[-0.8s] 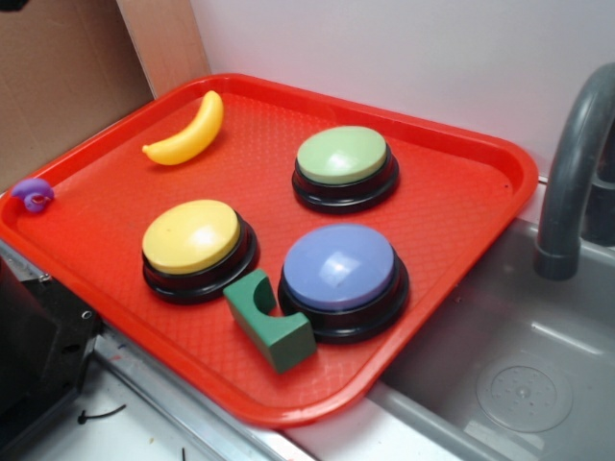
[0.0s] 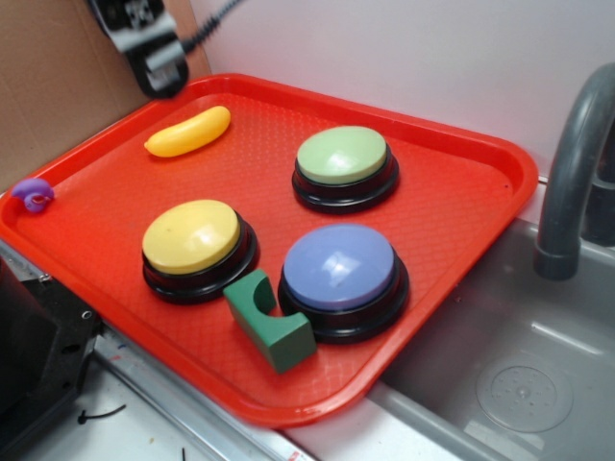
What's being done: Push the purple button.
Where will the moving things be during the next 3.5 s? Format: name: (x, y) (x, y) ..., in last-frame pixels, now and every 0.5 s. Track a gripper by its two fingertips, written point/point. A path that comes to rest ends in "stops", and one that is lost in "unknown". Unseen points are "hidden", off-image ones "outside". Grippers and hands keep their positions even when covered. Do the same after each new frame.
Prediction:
robot's right gripper: (149, 43)/(181, 84) (255, 156)/(273, 213) (337, 215)/(346, 278) (377, 236)/(378, 303) (346, 205)/(351, 270) (294, 129)/(312, 186) (239, 94)/(266, 139) (171, 67)/(206, 101)

